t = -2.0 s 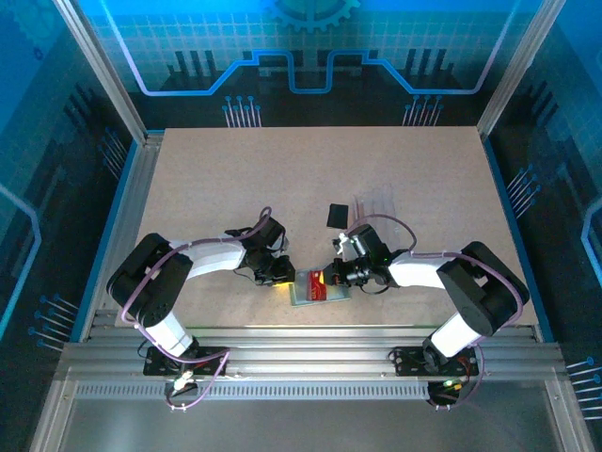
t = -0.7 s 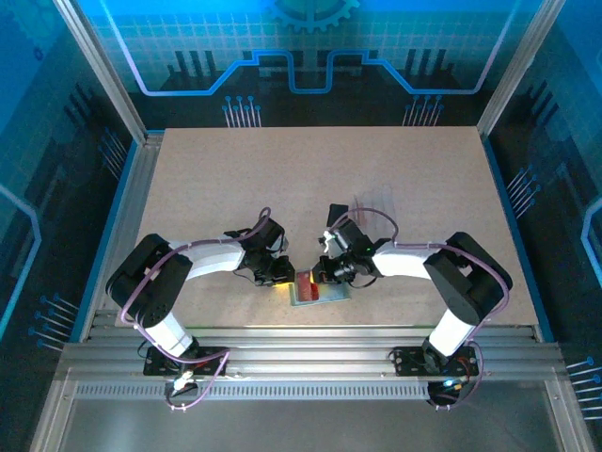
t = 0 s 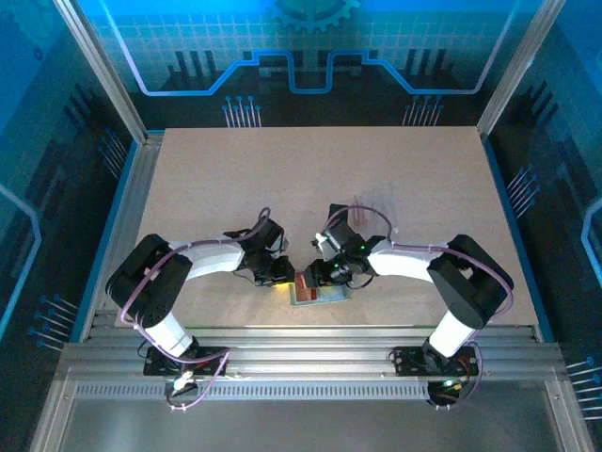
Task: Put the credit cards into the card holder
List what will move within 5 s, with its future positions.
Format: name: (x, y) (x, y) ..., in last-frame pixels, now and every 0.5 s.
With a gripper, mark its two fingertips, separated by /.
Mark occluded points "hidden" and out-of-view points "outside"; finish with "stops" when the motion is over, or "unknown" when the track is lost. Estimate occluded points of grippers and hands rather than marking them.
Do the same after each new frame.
robot's left gripper: (286, 279)/(291, 278) (286, 279)/(291, 278) (286, 279)/(291, 278) (286, 279)/(291, 279) (286, 280)/(290, 280) (286, 279)/(292, 278) (276, 276)/(286, 273) (265, 275)/(275, 271) (260, 271)/(272, 267) stops
robot's right gripper: (307, 282)/(318, 281) (324, 272)/(333, 270) (330, 274)/(338, 272) (330, 273)/(331, 273) (325, 272)/(325, 272) (296, 278)/(305, 276) (290, 272)/(303, 270) (295, 275)/(298, 274) (290, 257)/(302, 255) (323, 222)/(343, 222) (329, 220)/(351, 221)

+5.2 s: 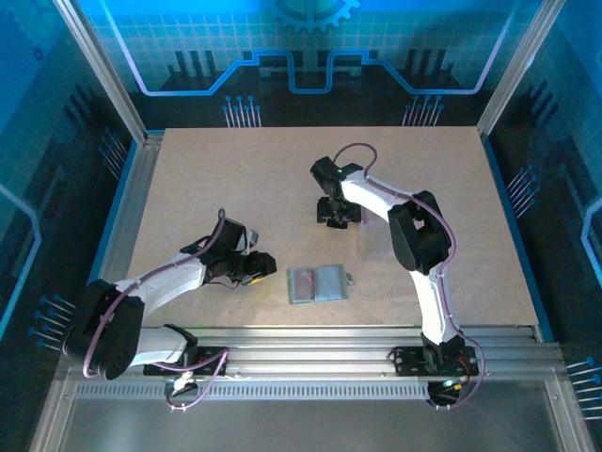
black credit card: (338, 216) (338, 216) (338, 216) (334, 219) (329, 225) (329, 225) (329, 225) (328, 225) (325, 227) (323, 230) (320, 234)
robot's left gripper: (262, 270)/(273, 265) (262, 270)/(273, 266) (262, 270)/(273, 266) (263, 269)/(274, 265) (264, 269)/(274, 265) (264, 269)/(274, 265) (264, 269)/(274, 265) (265, 269)/(274, 265) (265, 269)/(274, 265) (279, 251)/(284, 248) (286, 238)/(292, 234)
robot's right gripper: (329, 219)/(352, 220) (326, 219)/(347, 219) (327, 219)/(340, 219) (327, 222)/(334, 222) (319, 231)/(332, 230) (322, 222)/(340, 220) (320, 226)/(339, 225) (322, 226)/(338, 225) (326, 225)/(331, 225) (324, 227)/(324, 227) (321, 224)/(321, 224)

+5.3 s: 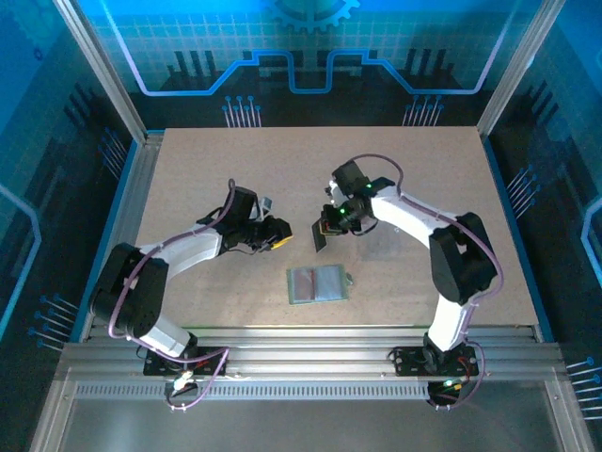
black credit card: (319, 235) (325, 269) (323, 276) (325, 276) (321, 269) (318, 261) (316, 260) (316, 262) (315, 264) (315, 269) (314, 276)
robot's left gripper: (285, 234)/(290, 230) (298, 263)/(303, 260) (296, 277)/(301, 275) (296, 279)/(301, 277) (279, 279)/(287, 277) (277, 283)/(283, 281) stops
robot's right gripper: (325, 231)/(326, 231) (331, 263)/(331, 263) (326, 271)/(326, 271) (327, 274)/(327, 274) (324, 267)/(324, 267) (320, 261)/(320, 261) (318, 258)/(318, 258) (319, 261)/(320, 261) (318, 263)/(319, 263) (318, 267)/(318, 267) (319, 275)/(319, 275)

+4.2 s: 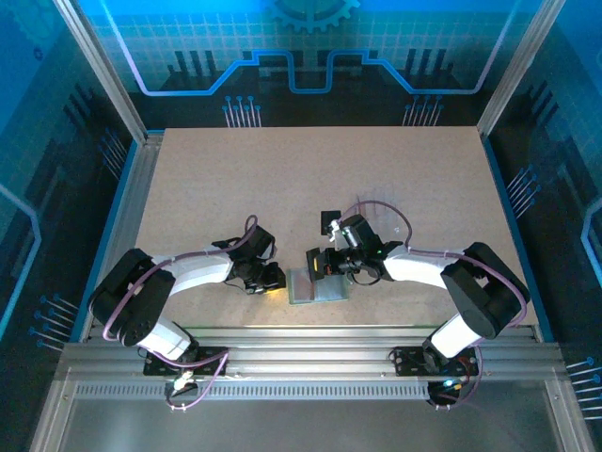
black credit card: (315, 265) (315, 271) (314, 278) (308, 282) (310, 282) stops
robot's left gripper: (277, 284)/(282, 282) (277, 284)/(282, 282) (277, 284)/(282, 282) (277, 285)/(282, 283) (277, 283)/(282, 282) (281, 278)/(285, 277) (293, 276)/(296, 276) stops
robot's right gripper: (318, 264)/(318, 264) (318, 269)/(318, 269) (317, 277)/(317, 277) (310, 281)/(310, 281) (305, 281)/(313, 283) (309, 281)/(320, 282) stops

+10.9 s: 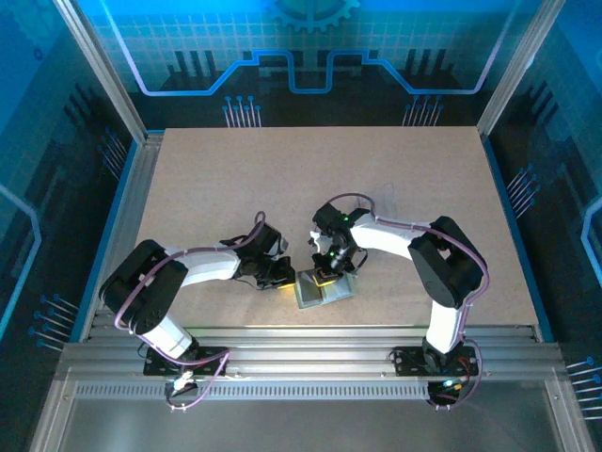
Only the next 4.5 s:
robot's left gripper: (292, 277)/(293, 277) (292, 277)/(293, 277) (292, 277)/(293, 277) (292, 277)/(293, 277) (292, 277)/(293, 277) (293, 277)/(294, 277) (292, 277)/(294, 277) (280, 278)/(286, 276) stops
robot's right gripper: (321, 283)/(321, 283) (318, 279)/(327, 278) (334, 269)/(341, 267) (337, 273)/(344, 271) (338, 272)/(339, 272) (328, 269)/(329, 268) (302, 274)/(310, 272) (312, 264)/(315, 263) (305, 281)/(312, 279) (318, 223)/(335, 220)

